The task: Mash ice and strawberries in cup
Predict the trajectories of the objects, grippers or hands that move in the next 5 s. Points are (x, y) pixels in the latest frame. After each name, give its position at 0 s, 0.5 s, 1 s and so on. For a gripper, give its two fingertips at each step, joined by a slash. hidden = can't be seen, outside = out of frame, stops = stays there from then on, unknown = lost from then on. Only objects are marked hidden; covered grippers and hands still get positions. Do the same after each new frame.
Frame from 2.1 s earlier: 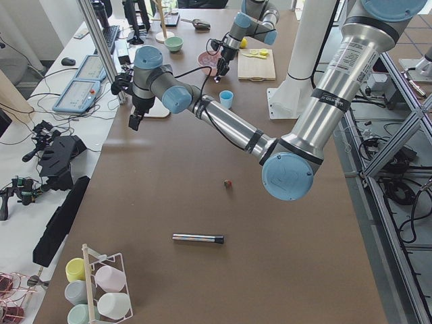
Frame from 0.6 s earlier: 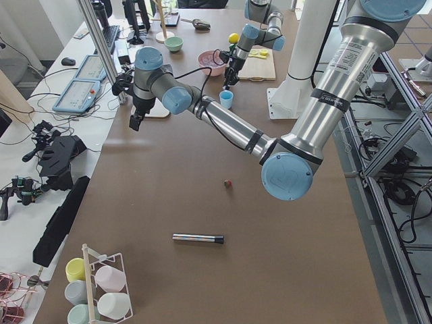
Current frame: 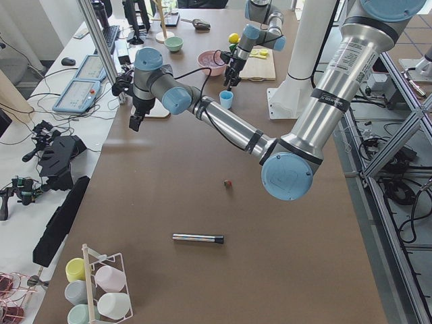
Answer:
robot's left gripper: (136, 130)/(146, 115) (136, 130)/(146, 115) (136, 130)/(146, 114) (135, 129)/(145, 113) (137, 129)/(147, 113) (145, 130)/(154, 115) (159, 146)/(167, 130) (171, 154)/(178, 140) (181, 163)/(188, 148) (188, 168)/(195, 153) (203, 176)/(209, 161)
robot's right gripper: (225, 89)/(222, 85) (225, 86)/(218, 79) (211, 73)/(205, 67) (194, 50)/(190, 44) (188, 29)/(186, 24) (185, 18)/(185, 12) (186, 16)/(186, 9) (185, 16)/(186, 9) (185, 16)/(185, 8) (185, 18)/(186, 10) (186, 20)/(185, 13)

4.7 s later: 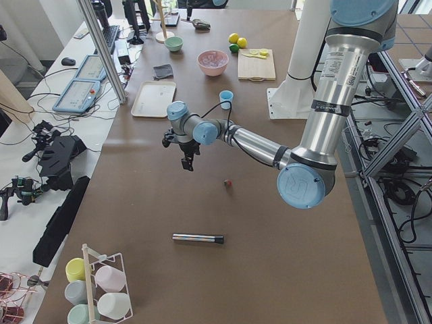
red strawberry: (227, 184) (227, 184) (227, 184) (227, 184) (227, 184) (227, 184) (227, 184) (226, 181) (218, 168) (210, 155) (203, 144)
robot's left gripper: (191, 170)/(197, 155) (209, 179)/(215, 164) (222, 185)/(228, 170) (224, 186)/(230, 174) (225, 190)/(231, 177) (224, 188)/(230, 176) (224, 188)/(230, 177) (225, 187)/(229, 179) (225, 184)/(228, 178) (213, 170)/(217, 164) (197, 141)/(201, 136)
robot's right gripper: (185, 18)/(185, 11) (186, 22)/(185, 14) (186, 24)/(185, 16) (186, 24)/(185, 15) (186, 24)/(185, 16) stops

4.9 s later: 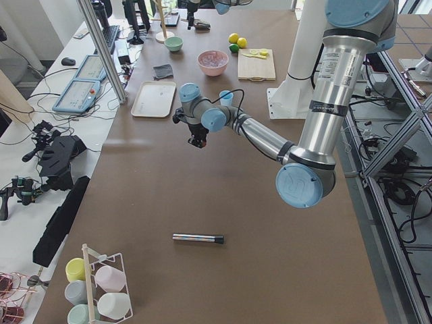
robot's left gripper: (199, 144)/(203, 140) (191, 117)/(195, 113) (193, 100)/(197, 96) (202, 87)/(206, 82) (205, 86)/(209, 81) (209, 90)/(213, 85) (215, 91)/(219, 87) (217, 89)/(221, 85) (220, 88)/(224, 83) (223, 87)/(227, 83) (226, 88)/(230, 83)

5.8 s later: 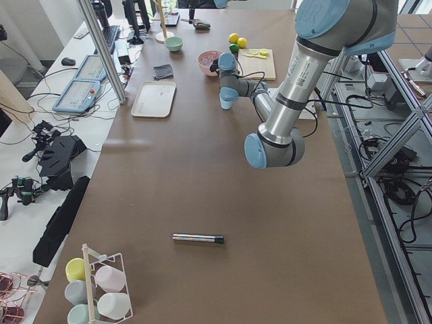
robot's left gripper: (228, 88)/(232, 84) (225, 89)/(228, 85) (222, 91)/(225, 87) (219, 93)/(227, 85) (211, 91)/(222, 80) (193, 94)/(203, 81) (176, 110)/(185, 95) (161, 133)/(168, 116) (149, 162)/(153, 142) (157, 199)/(155, 177) (174, 224)/(170, 201)
robot's right gripper: (188, 21)/(187, 14) (188, 21)/(188, 14) (188, 21)/(188, 14) (188, 21)/(187, 14) (188, 21)/(188, 14) (188, 21)/(188, 13) (188, 22)/(188, 14) (188, 25)/(187, 17) (187, 30)/(186, 22) (188, 31)/(185, 23) (185, 19)/(183, 13)

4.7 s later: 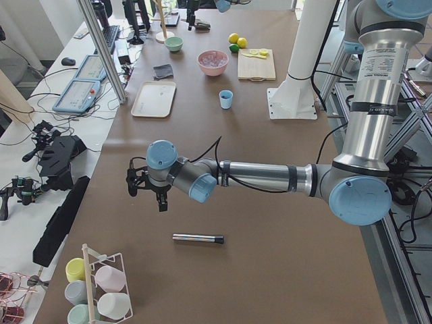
steel muddler with black tip: (198, 238) (198, 238) (198, 238) (198, 238) (198, 238) (198, 238) (198, 238) (198, 238) (198, 238) (195, 236) (190, 232)
robot's left gripper: (162, 207)/(160, 185) (177, 230)/(173, 208) (177, 236)/(176, 214) (173, 239)/(175, 218) (172, 240)/(176, 219) (176, 242)/(180, 223) (179, 244)/(182, 228) (179, 243)/(182, 231) (179, 243)/(182, 231) (180, 242)/(182, 234) (175, 237)/(176, 231)
robot's right gripper: (187, 28)/(185, 20) (184, 16)/(183, 9) (185, 6)/(185, 1) (188, 3)/outside (189, 2)/outside stops

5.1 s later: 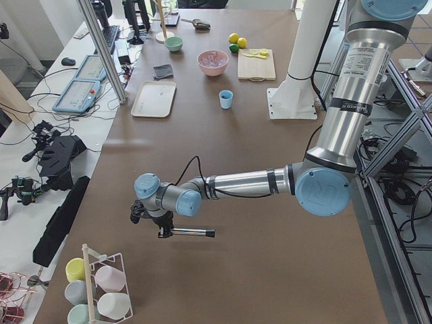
steel muddler with black tip: (189, 232) (171, 194) (153, 157) (157, 126) (165, 106) hidden hidden hidden hidden hidden hidden
robot's left gripper: (172, 235)/(173, 229) (147, 206)/(149, 201) (128, 158)/(131, 153) (137, 117)/(140, 112) (154, 90)/(158, 86) (178, 70)/(182, 66) (193, 61)/(197, 58) (198, 60)/(202, 57) (205, 61)/(210, 58) (206, 59)/(211, 57) (207, 62)/(211, 61)

